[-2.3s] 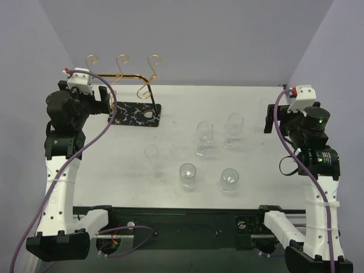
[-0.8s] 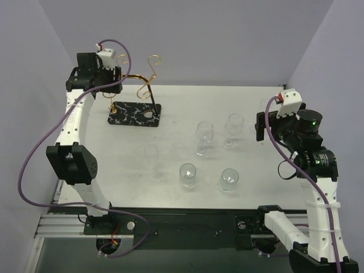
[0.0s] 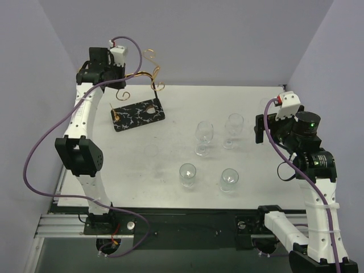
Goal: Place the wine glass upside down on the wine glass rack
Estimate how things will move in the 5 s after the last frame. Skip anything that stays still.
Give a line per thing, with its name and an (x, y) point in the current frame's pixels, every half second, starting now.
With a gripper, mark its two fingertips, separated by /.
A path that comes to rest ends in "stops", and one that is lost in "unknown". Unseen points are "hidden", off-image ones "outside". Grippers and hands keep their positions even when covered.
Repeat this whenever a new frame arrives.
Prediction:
gold wine glass rack with black marble base: (129, 93) (130, 93) (142, 98) (151, 101) (160, 105) stops
robot's left gripper: (124, 85)/(125, 85) (127, 86)/(128, 86) (142, 90)/(142, 90) (155, 95)/(155, 95) (166, 100)/(166, 100) (165, 100)/(166, 100) (164, 101)/(169, 104) (157, 95)/(168, 101) (127, 77)/(145, 84) (109, 78)/(128, 83) (107, 80)/(127, 85)
robot's right gripper: (256, 127)/(280, 121) (256, 127)/(280, 121) (256, 127)/(280, 121) (255, 127)/(279, 122) (256, 128)/(280, 123) (258, 128)/(281, 124) (259, 128)/(282, 125) (243, 120)/(260, 114) (219, 123)/(230, 118) (211, 123)/(219, 119) (209, 127)/(215, 125)

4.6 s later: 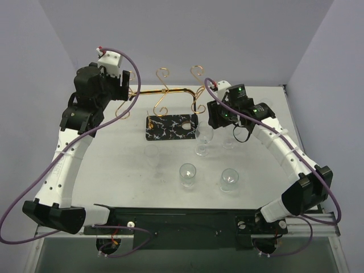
clear wine glass: (204, 138) (204, 138) (204, 138) (204, 138) (205, 138) (205, 138) (214, 133) (229, 118) (239, 106) (239, 108) (244, 109)
robot's left gripper: (108, 79)/(127, 84) (107, 81)/(127, 85) (107, 81)/(126, 86) (107, 82)/(127, 86) (107, 82)/(126, 86) (107, 82)/(127, 86) (112, 82)/(131, 87) (135, 75)/(154, 86) (180, 90)/(194, 100) (206, 107)/(215, 113) (216, 116)/(221, 121)
robot's right gripper: (210, 123)/(217, 120) (209, 127)/(214, 125) (209, 127)/(214, 125) (210, 127)/(213, 125) (211, 127)/(212, 126) (214, 128)/(214, 128) (224, 125)/(224, 125) (242, 104)/(242, 104) (259, 92)/(259, 92) (258, 94)/(258, 94) (266, 95)/(266, 95)

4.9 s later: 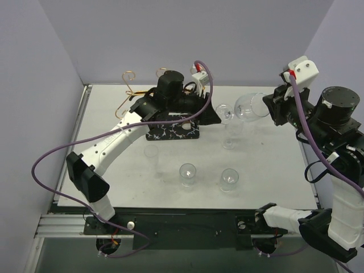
clear wine glass: (244, 109) (245, 110) (247, 112) (244, 115) (241, 119) (238, 119) (231, 111) (203, 90) (141, 58) (112, 44) (132, 49)
robot's left gripper: (215, 116)/(221, 121) (218, 118)/(223, 122) (221, 119)/(224, 122) (222, 121)/(225, 122) (217, 115)/(219, 116) (215, 114)/(217, 115) (205, 105)/(207, 106) (185, 95)/(186, 95) (110, 70)/(111, 69) (76, 54)/(79, 54) (108, 41)/(111, 42)
robot's right gripper: (265, 95)/(265, 95) (266, 97)/(266, 97) (267, 99)/(267, 99) (267, 102)/(267, 102) (256, 114)/(259, 112) (249, 117)/(255, 114) (248, 112)/(255, 108) (251, 107)/(259, 102) (254, 108)/(263, 104) (252, 111)/(261, 106) (253, 112)/(261, 108)

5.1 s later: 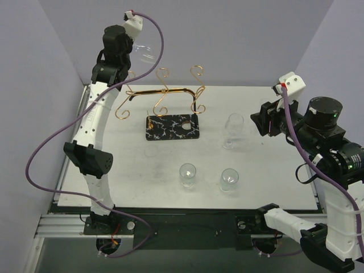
clear wine glass: (136, 50) (134, 47) (145, 65) (144, 76) (141, 79) (138, 81) (135, 81) (133, 80) (131, 80) (133, 80) (136, 85)
robot's left gripper: (110, 42)/(112, 43) (117, 35)/(119, 36) (134, 54)/(135, 55) (134, 64)/(135, 66) (131, 68)/(132, 70) (127, 70)/(128, 72) (117, 70)/(118, 72) (116, 69)/(117, 70) (119, 68)/(120, 70) (123, 68)/(123, 70) (126, 73)/(127, 75)
robot's right gripper: (253, 113)/(262, 108) (254, 116)/(262, 111) (257, 117)/(265, 113) (259, 118)/(267, 114) (259, 119)/(267, 114) stops

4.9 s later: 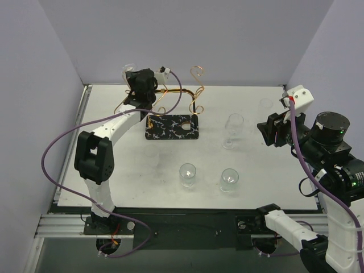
robot's left gripper: (127, 73)/(127, 74) (127, 74)/(127, 76) (127, 75)/(128, 77) (125, 73)/(128, 79) (123, 69)/(130, 80) (110, 62)/(128, 76) (112, 81)/(133, 94) (116, 93)/(136, 106) (111, 94)/(133, 106) stops
robot's right gripper: (259, 121)/(268, 117) (260, 123)/(268, 119) (260, 124)/(269, 120) (261, 124)/(269, 121) (262, 125)/(272, 121) (264, 117)/(279, 114) (267, 111)/(283, 109) (244, 112)/(255, 109) (239, 115)/(247, 113) (239, 121)/(244, 120) (241, 123)/(241, 123)

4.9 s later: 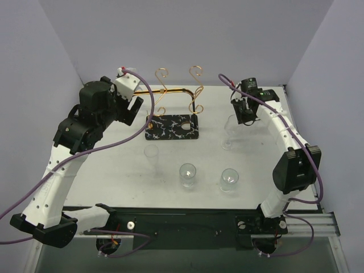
clear wine glass: (232, 132) (240, 116) (248, 109) (251, 115) (249, 119) (250, 122) (246, 120) (237, 113) (221, 103) (210, 99) (208, 101)
robot's left gripper: (113, 96)/(134, 108) (120, 92)/(141, 104) (162, 89)/(179, 102) (203, 110)/(216, 122) (217, 116)/(226, 125) (222, 122)/(227, 127) (218, 119)/(223, 123) (211, 107)/(216, 110) (197, 98)/(201, 100) (190, 94)/(193, 96) (190, 88)/(193, 90)
robot's right gripper: (240, 123)/(241, 123) (245, 119)/(245, 119) (271, 99)/(271, 98) (272, 107)/(272, 106) (269, 109)/(270, 109) (270, 113)/(270, 113) (262, 116)/(263, 116) (252, 109)/(253, 109) (230, 101)/(232, 100) (222, 98)/(224, 96) (220, 107)/(224, 102)

